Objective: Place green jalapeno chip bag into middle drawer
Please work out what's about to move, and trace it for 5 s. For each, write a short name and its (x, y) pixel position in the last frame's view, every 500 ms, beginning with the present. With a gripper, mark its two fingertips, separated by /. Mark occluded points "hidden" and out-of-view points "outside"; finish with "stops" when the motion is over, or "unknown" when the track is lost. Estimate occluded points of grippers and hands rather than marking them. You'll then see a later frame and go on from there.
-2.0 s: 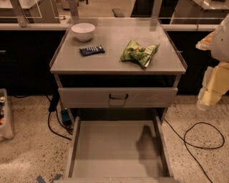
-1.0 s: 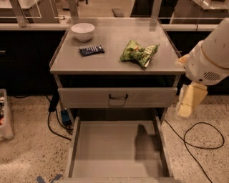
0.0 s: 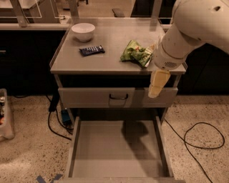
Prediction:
green jalapeno chip bag: (140, 54) (140, 54) (140, 54) (140, 54) (140, 54) (140, 54) (140, 54) (138, 53) (137, 52) stops
robot gripper with yellow fingers: (152, 96)/(147, 49) (151, 90)/(149, 42) (150, 89)/(147, 41) (140, 83)/(134, 38) (134, 75)/(124, 35) (141, 72)/(132, 37) (152, 69)/(146, 40) (151, 65)/(147, 45) (150, 62)/(148, 49) (149, 59)/(148, 52) (149, 58)/(148, 54)

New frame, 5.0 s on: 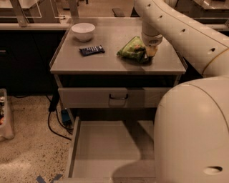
green jalapeno chip bag: (136, 51) (139, 49) (146, 46) (150, 44) (150, 45) (150, 49) (150, 49) (150, 65) (151, 93) (142, 108) (136, 121)
robot gripper with yellow fingers: (149, 58)/(148, 54) (153, 53)/(152, 49) (161, 43)/(160, 39) (167, 41)/(165, 36) (169, 43)/(168, 38) (171, 46)/(169, 41) (171, 46)/(169, 41) (171, 61)/(170, 56) (171, 90)/(170, 86) (161, 106)/(159, 102) (153, 120)/(152, 115)

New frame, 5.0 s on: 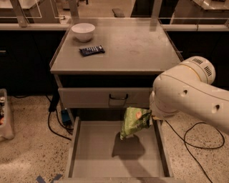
green jalapeno chip bag: (136, 121) (133, 126) (126, 135) (119, 139) (116, 141) (116, 144) (114, 147) (113, 148) (112, 149) stops
robot gripper with yellow fingers: (153, 120)/(152, 115) (150, 126)/(149, 121) (141, 135)/(140, 132) (133, 139)/(132, 135) (130, 141)/(128, 138) (129, 144)/(128, 140) (127, 147)/(126, 144) (125, 148)/(124, 145) (124, 150)/(123, 146) (123, 151)/(122, 147) (124, 154)/(121, 143)

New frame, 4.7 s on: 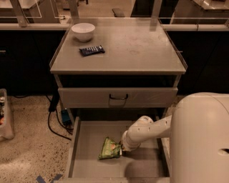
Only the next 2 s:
robot gripper with yellow fingers: (123, 151)/(122, 147) (124, 156)/(121, 141) (126, 162)/(121, 135) (129, 164)/(123, 129) (133, 160)/(126, 124)

